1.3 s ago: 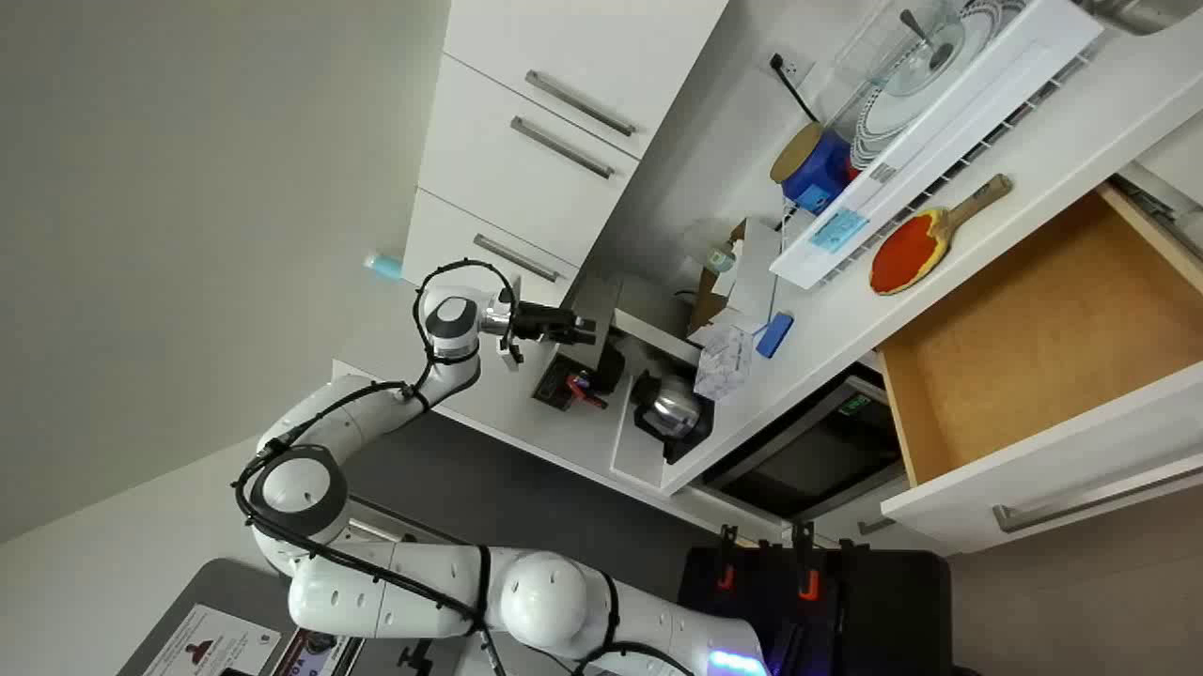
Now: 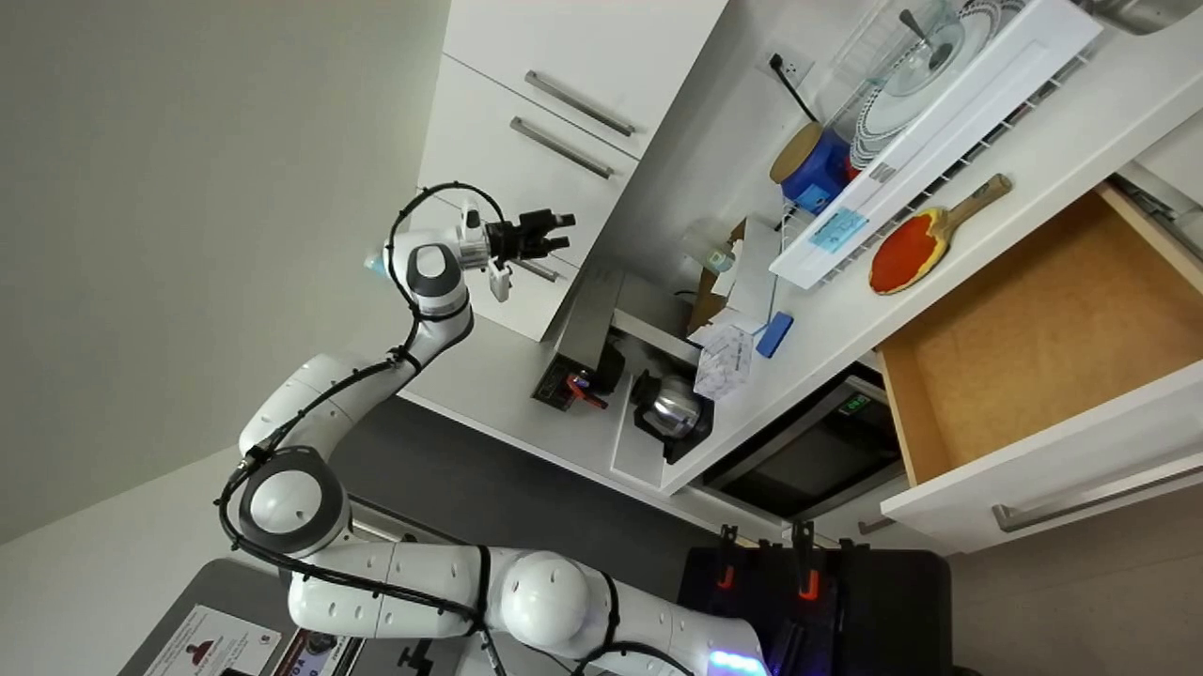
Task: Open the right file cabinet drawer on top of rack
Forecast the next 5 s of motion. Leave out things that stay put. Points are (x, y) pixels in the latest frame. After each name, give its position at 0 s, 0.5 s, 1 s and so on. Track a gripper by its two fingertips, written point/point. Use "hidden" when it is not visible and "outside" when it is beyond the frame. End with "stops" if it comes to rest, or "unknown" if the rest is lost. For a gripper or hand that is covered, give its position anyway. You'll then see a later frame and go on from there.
gripper: (572, 220)/(567, 242) (565, 204)/(558, 228) (571, 179)/(564, 204) (588, 144)/(577, 175) (590, 138)/(577, 170) (600, 129)/(584, 159) (606, 105)/(588, 137) (610, 96)/(592, 128) (609, 104)/(598, 122) stops

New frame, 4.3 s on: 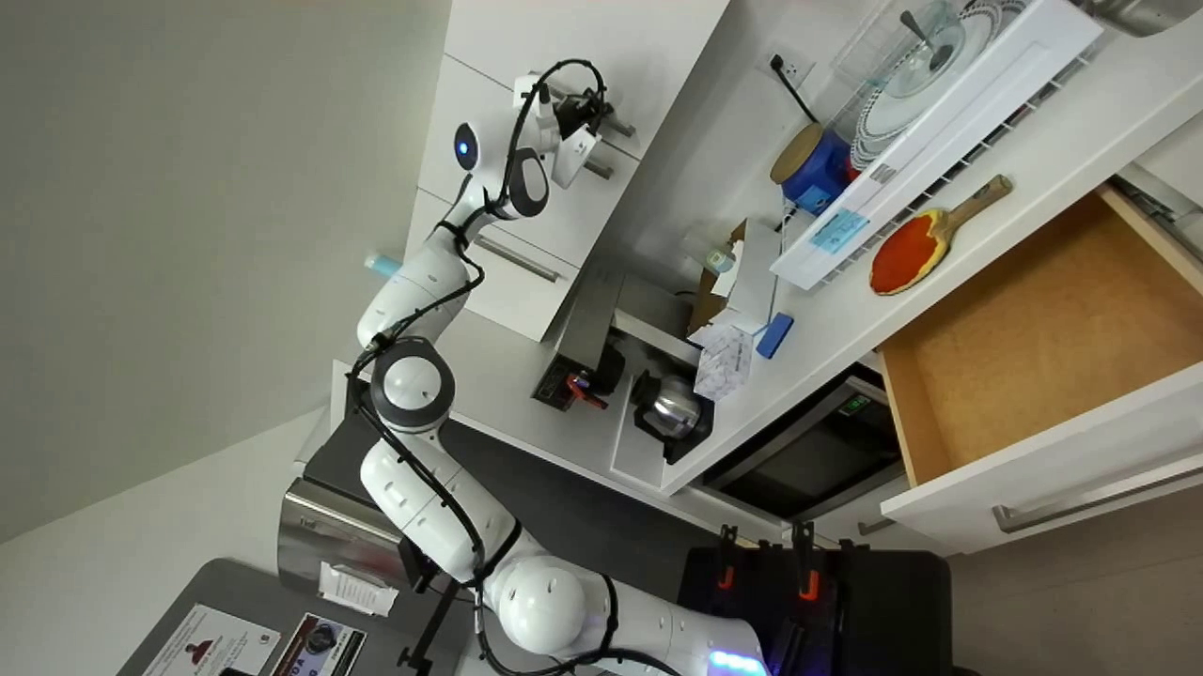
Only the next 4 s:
white cabinet door with metal handle: (590, 51) (589, 52) (588, 53) (587, 54) (587, 52) (588, 49) (592, 45) (612, 32) (684, 11)
gripper: (607, 107)/(603, 115) (606, 110)/(602, 116) (605, 113)/(600, 119) (603, 117)/(598, 123) (608, 103)/(602, 110) (612, 88)/(598, 103) (572, 95)/(533, 129) (541, 94)/(518, 129) (574, 141)/(559, 163)

